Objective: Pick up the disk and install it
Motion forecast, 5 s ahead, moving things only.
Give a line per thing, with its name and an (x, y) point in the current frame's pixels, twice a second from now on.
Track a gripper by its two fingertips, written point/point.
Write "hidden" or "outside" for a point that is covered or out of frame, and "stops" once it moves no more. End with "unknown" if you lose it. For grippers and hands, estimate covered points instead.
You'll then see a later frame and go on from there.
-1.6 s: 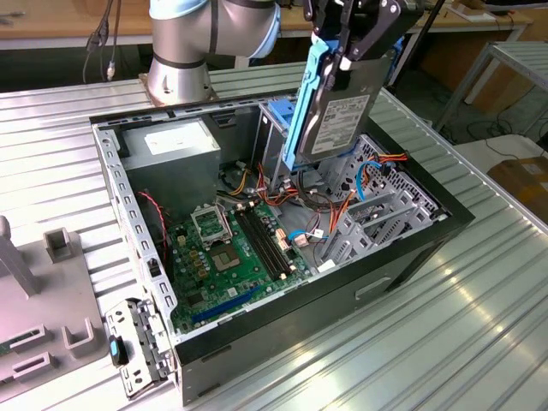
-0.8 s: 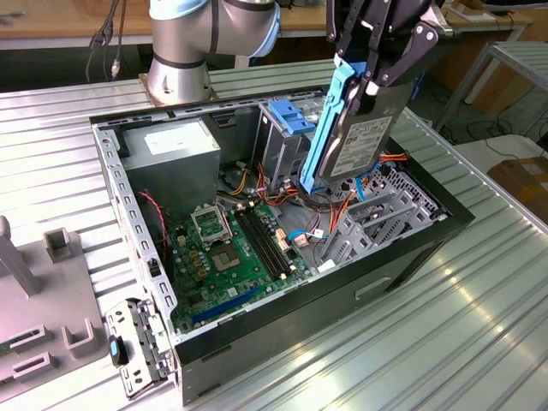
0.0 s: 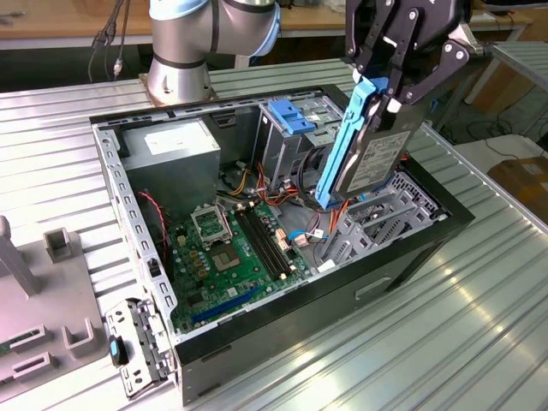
hard disk in blue caddy: (378, 143) (390, 145) (401, 146) (411, 148) (412, 152) (411, 154) (411, 157) (410, 161) (407, 164) stops
gripper: (365, 110)/(382, 126) (384, 116)/(402, 131) (401, 116)/(419, 131) (407, 116)/(425, 131) (406, 122)/(424, 136) (405, 125)/(421, 140) (402, 124)/(418, 139) (404, 132)/(420, 148) (402, 135)/(418, 150) stops

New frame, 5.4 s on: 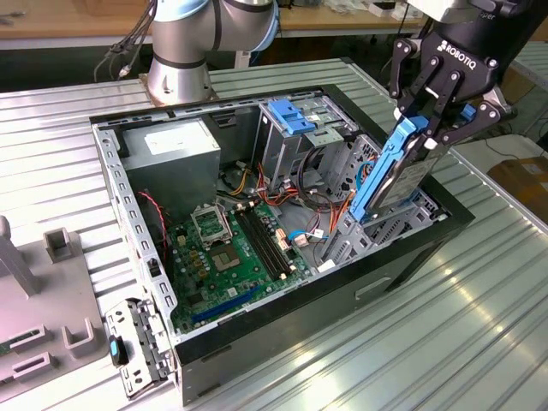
hard disk in blue caddy: (405, 167) (404, 168) (402, 170) (401, 171) (401, 171) (400, 173) (398, 175) (397, 177) (395, 180) (393, 183) (391, 186)
gripper: (400, 139)/(416, 154) (399, 140)/(415, 156) (398, 143)/(413, 158) (397, 144)/(412, 160) (396, 145)/(412, 160) (395, 146)/(411, 162) (394, 149)/(409, 164) (393, 151)/(408, 166) (391, 153)/(406, 168) (389, 156)/(404, 172) (388, 159)/(402, 174)

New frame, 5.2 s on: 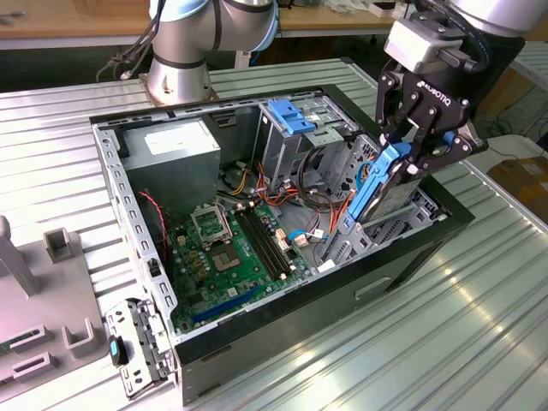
hard disk in blue caddy: (390, 187) (388, 190) (386, 193) (384, 196) (379, 204) (374, 213) (369, 221) (365, 228) stops
gripper: (386, 161)/(401, 176) (384, 166)/(398, 181) (382, 169)/(396, 184) (380, 172)/(394, 187) (380, 172)/(393, 187) (389, 175)/(397, 184) (406, 176)/(407, 177) stops

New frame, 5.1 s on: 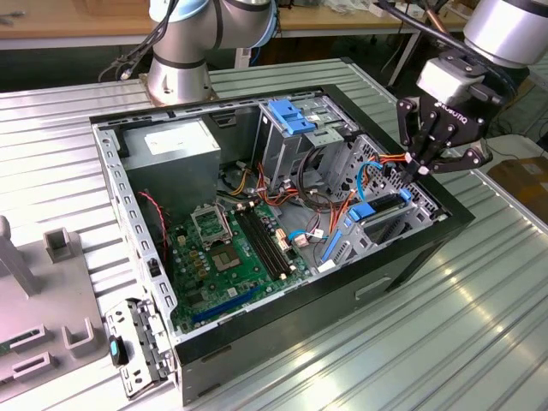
gripper: (411, 175)/(411, 175) (416, 172)/(417, 173) (417, 170)/(417, 170) (415, 168)/(415, 169) (413, 167)/(414, 167) (414, 168)/(414, 168) (411, 163)/(412, 164) (408, 157)/(409, 157) stops

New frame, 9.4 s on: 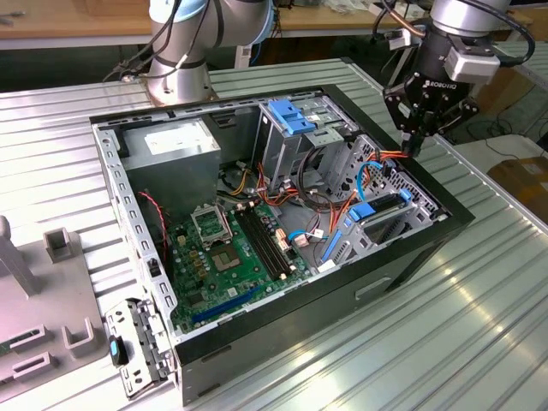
gripper: (407, 149)/(412, 150) (407, 150)/(411, 151) (406, 151)/(410, 152) (405, 151)/(410, 153) (404, 152)/(409, 153) (408, 155)/(412, 157) (407, 157)/(411, 159) (407, 158)/(411, 160) (411, 162)/(415, 164) (409, 164)/(413, 166) (405, 165)/(409, 168)

